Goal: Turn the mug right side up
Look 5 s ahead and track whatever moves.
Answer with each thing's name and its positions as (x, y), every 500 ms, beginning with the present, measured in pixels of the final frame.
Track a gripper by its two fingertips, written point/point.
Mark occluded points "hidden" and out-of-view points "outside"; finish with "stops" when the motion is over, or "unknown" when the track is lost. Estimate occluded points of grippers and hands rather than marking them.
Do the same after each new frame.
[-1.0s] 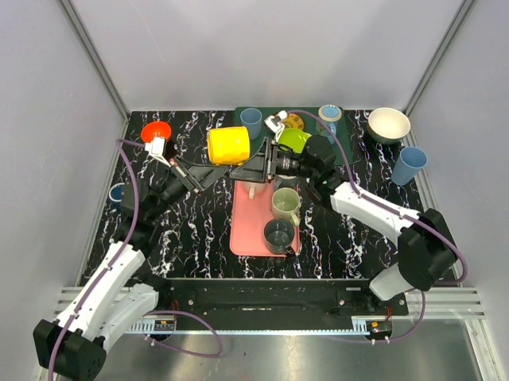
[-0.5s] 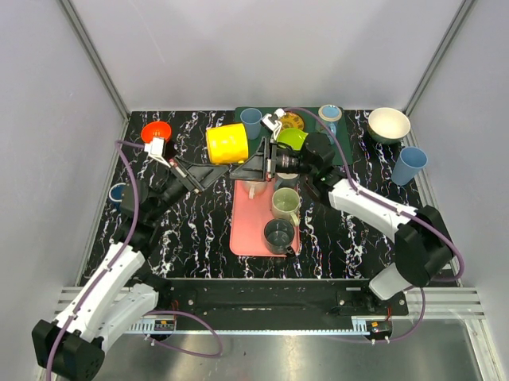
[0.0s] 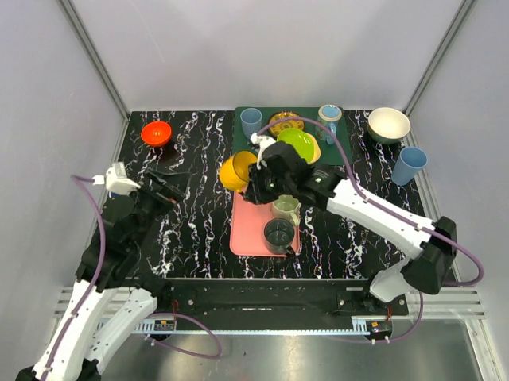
yellow mug: (238, 171) (245, 196) (245, 207) stops
dark blue mug: hidden hidden hidden hidden (122, 196) hidden hidden (130, 202) (130, 201) (170, 162) (202, 153)
left gripper: (190, 174)/(184, 198) (176, 187)/(178, 203) (175, 193)/(179, 206) (175, 195)/(181, 207) (176, 195)/(182, 207) (157, 188)/(154, 201) (145, 193)/(140, 207) (140, 197)/(134, 209) (140, 196)/(134, 209) (176, 173)/(171, 180) (205, 173)/(201, 174)
right gripper: (242, 191)/(247, 199) (250, 214)/(257, 219) (250, 222)/(257, 225) (250, 224)/(258, 227) (244, 220)/(257, 221) (247, 207)/(260, 219) (258, 214)/(273, 227) (267, 214)/(283, 231) (267, 214)/(284, 231) (252, 210)/(271, 227) (240, 202)/(248, 210)

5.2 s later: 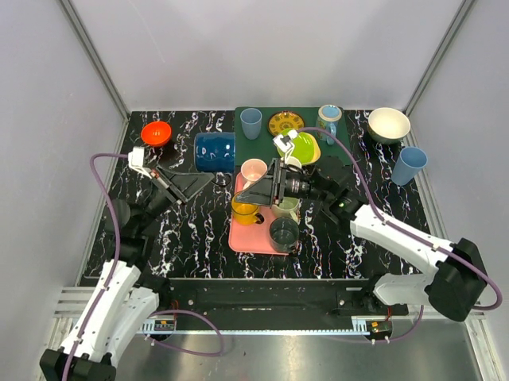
dark blue mug: (215, 153) (220, 156) (223, 153) (225, 152) (230, 155) (240, 164) (240, 196) (241, 236) (246, 236) (249, 233) hidden
left gripper: (216, 176)/(212, 174) (220, 180)/(217, 178) (226, 178)/(222, 176) (230, 178)/(226, 176) (230, 185)/(227, 183) (224, 193)/(219, 194) (200, 194)/(194, 206) (176, 195)/(171, 220) (184, 199)/(180, 223) (189, 200)/(183, 223) (193, 201)/(188, 221)
right gripper: (235, 198)/(238, 202) (228, 189)/(230, 193) (223, 186)/(226, 190) (224, 187)/(226, 190) (233, 187)/(236, 190) (245, 193)/(249, 198) (251, 219)/(259, 227) (253, 249)/(263, 256) (256, 252)/(264, 258) (256, 256)/(264, 257) (255, 249)/(266, 250)

